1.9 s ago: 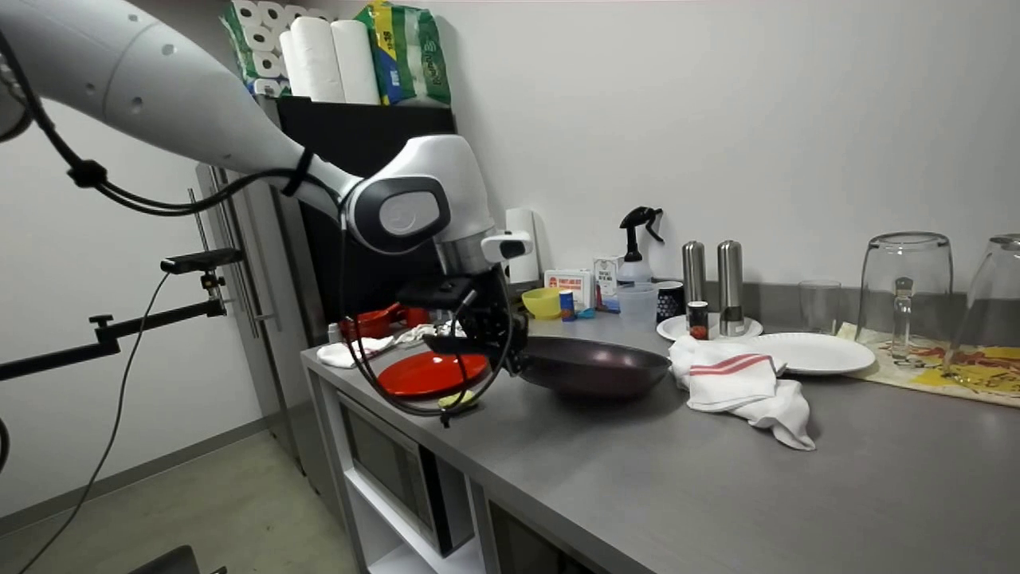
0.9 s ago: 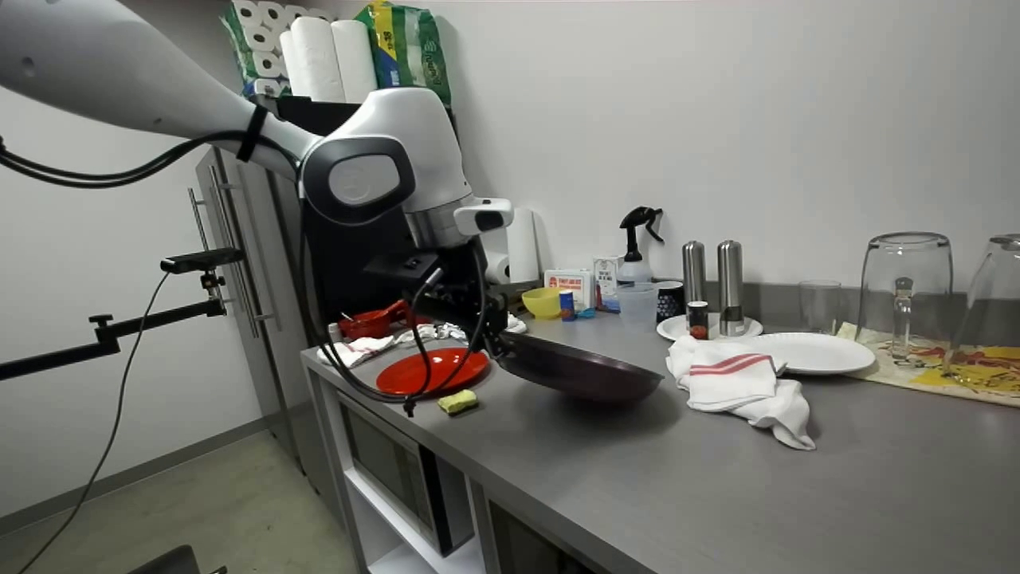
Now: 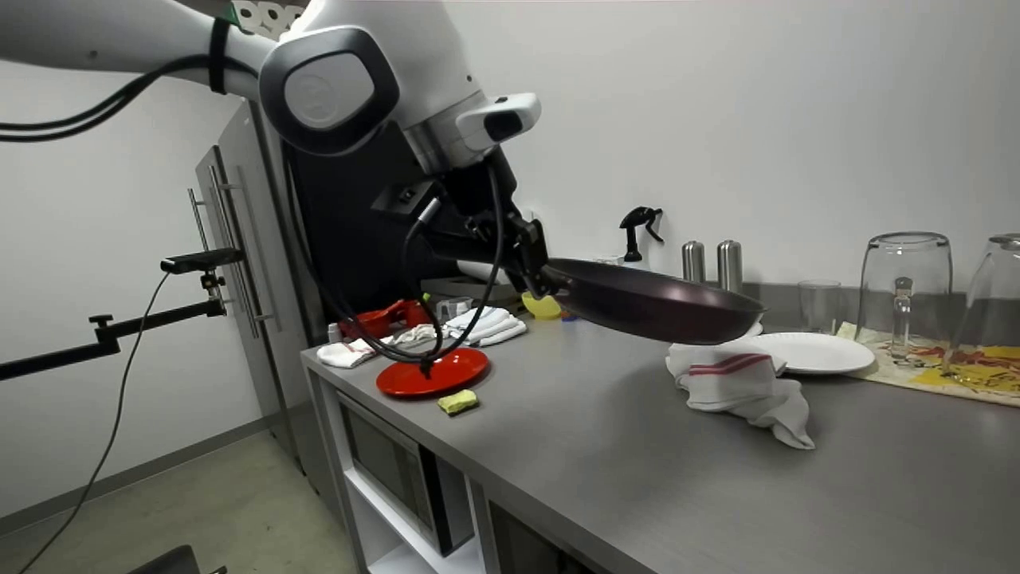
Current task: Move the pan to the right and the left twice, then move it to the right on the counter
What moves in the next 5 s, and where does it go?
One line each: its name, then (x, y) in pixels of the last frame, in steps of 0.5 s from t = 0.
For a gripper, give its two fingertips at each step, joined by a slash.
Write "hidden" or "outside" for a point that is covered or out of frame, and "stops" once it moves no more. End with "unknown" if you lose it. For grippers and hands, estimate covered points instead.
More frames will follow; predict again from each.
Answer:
dark frying pan: (637, 298) (674, 265) (711, 231) (727, 228) (766, 252) (814, 312) (851, 373) (872, 426) (859, 459) (846, 472) (833, 484)
gripper: (544, 297)/(527, 291) (571, 272)/(553, 266) (592, 249)/(574, 244) (597, 251)/(579, 246) (633, 270)/(611, 267) (657, 332)/(634, 326) (673, 378)/(654, 363) (689, 438)/(676, 412) (656, 462)/(649, 436) (662, 485)/(653, 460) (646, 501)/(641, 475)

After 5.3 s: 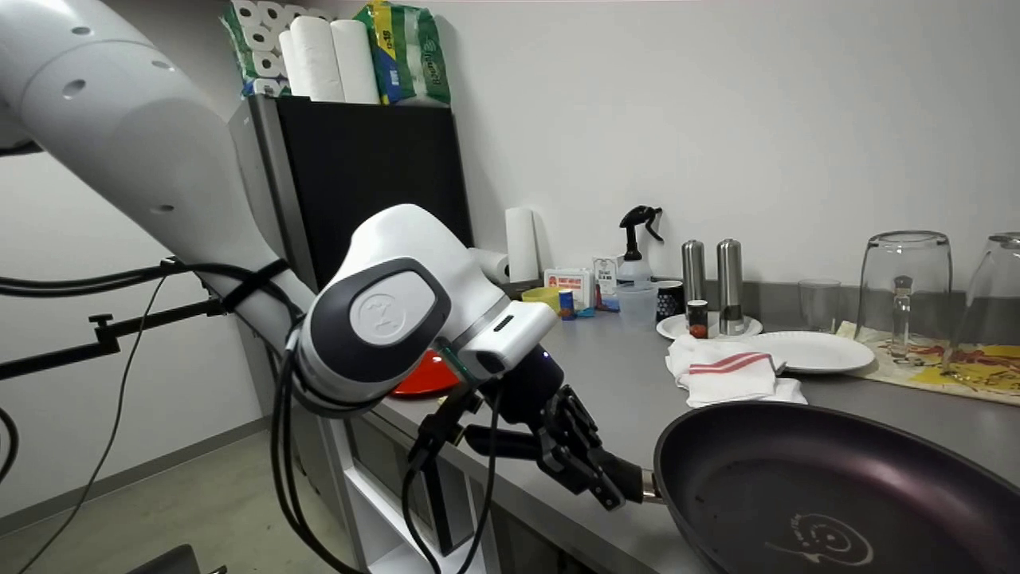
gripper: (620, 504)/(617, 480) (616, 501)/(613, 477) (621, 514)/(618, 490) (629, 529)/(625, 505) (635, 533)/(628, 494) (639, 518)/(628, 467) (618, 421)/(599, 387) (592, 369)/(577, 341) (556, 394)/(554, 361) (552, 401)/(554, 363) (555, 434)/(560, 389)

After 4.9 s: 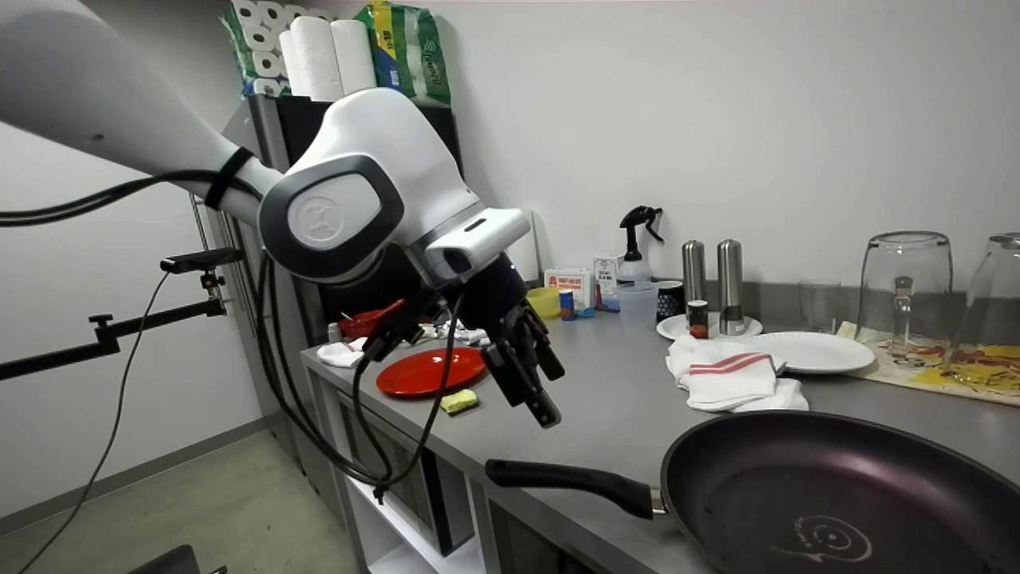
gripper: (557, 422)/(560, 379) (573, 448)/(570, 401) (601, 475)/(594, 424) (600, 486)/(600, 431) (605, 495)/(608, 440) (619, 513)/(621, 456) (619, 521)/(620, 465) (632, 527)/(632, 472) (645, 524)/(643, 483) (650, 521)/(648, 492) (653, 520)/(651, 491)

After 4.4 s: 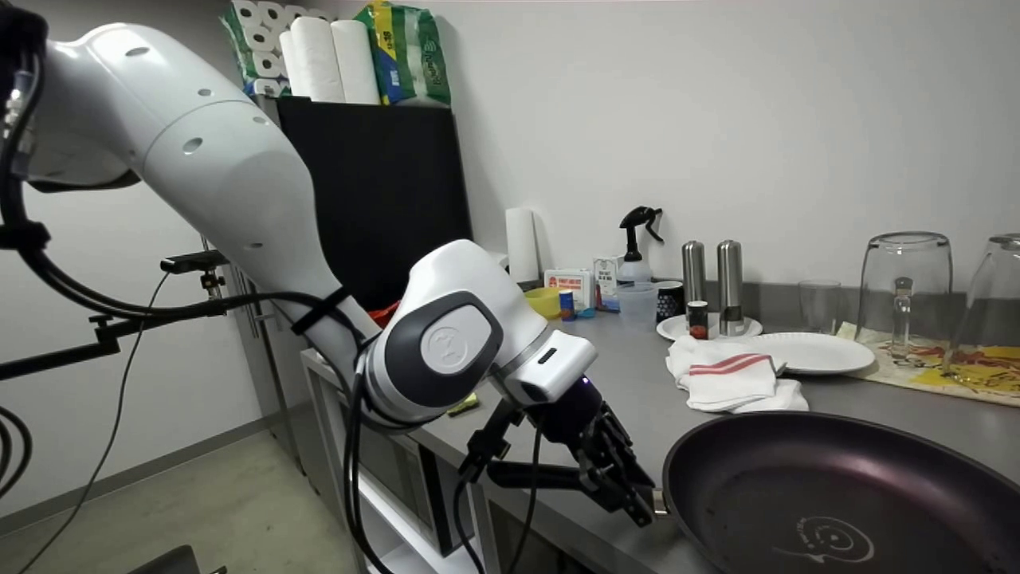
dark frying pan: (832, 501) (825, 490) (819, 479) (812, 467) (789, 408) (658, 354) (576, 352) (527, 347) (527, 339) (519, 340) (517, 342)
gripper: (650, 521)/(648, 492) (653, 521)/(651, 491) (648, 495)/(645, 468) (636, 454)/(633, 431) (625, 406)/(621, 386) (552, 362)/(544, 350) (476, 370)/(465, 362) (465, 358)/(450, 349) (467, 355)/(451, 345) (465, 360)/(446, 352) (472, 364)/(453, 357)

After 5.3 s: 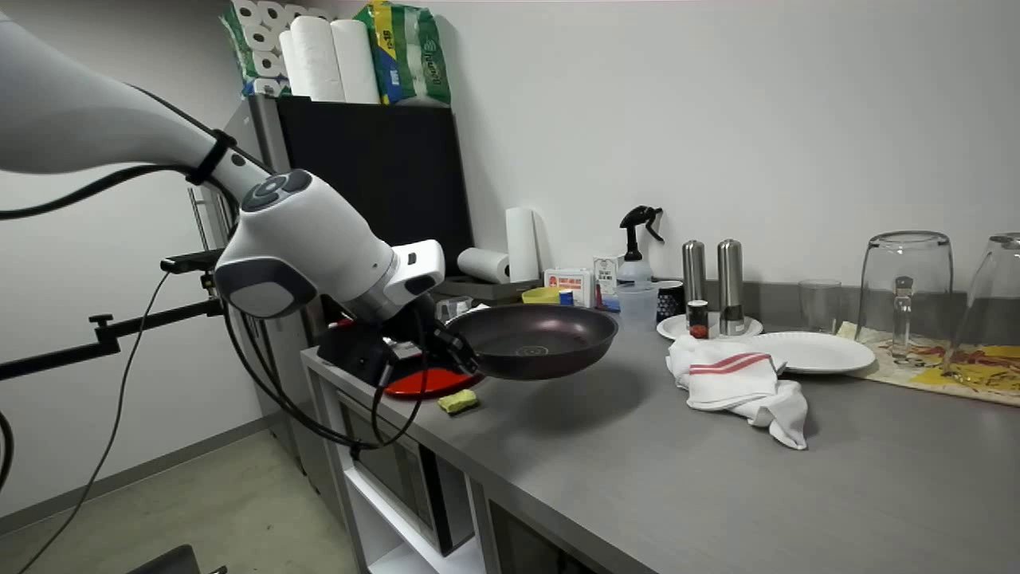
dark frying pan: (516, 343) (525, 343) (542, 348) (556, 361) (571, 387) (597, 395) (613, 390) (615, 389) (612, 389) (588, 408) (582, 414)
gripper: (473, 371)/(454, 363) (480, 375)/(461, 367) (495, 383)/(475, 375) (503, 397)/(484, 388) (510, 427)/(493, 415) (542, 435)/(525, 423) (569, 431)/(543, 413) (576, 424)/(541, 402) (569, 373)/(532, 356) (542, 399)/(506, 378) (527, 391)/(492, 368)

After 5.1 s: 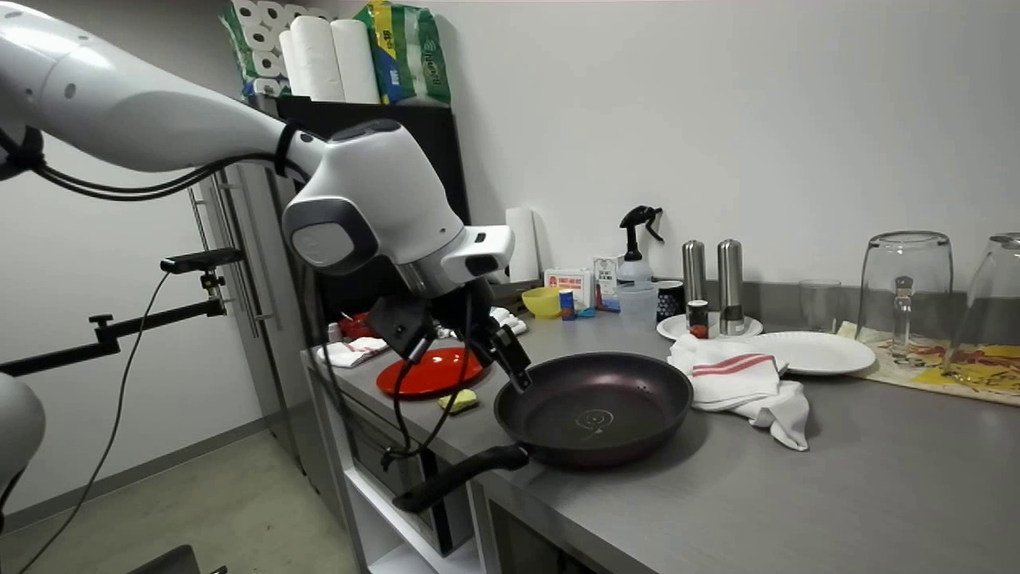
gripper: (525, 391)/(490, 368) (511, 391)/(479, 375) (503, 393)/(471, 380) (488, 388)/(456, 373) (482, 378)/(448, 365) (471, 385)/(439, 368) (466, 397)/(436, 377) (467, 424)/(436, 403) (472, 441)/(440, 419) (477, 463)/(445, 438) (502, 470)/(468, 447)

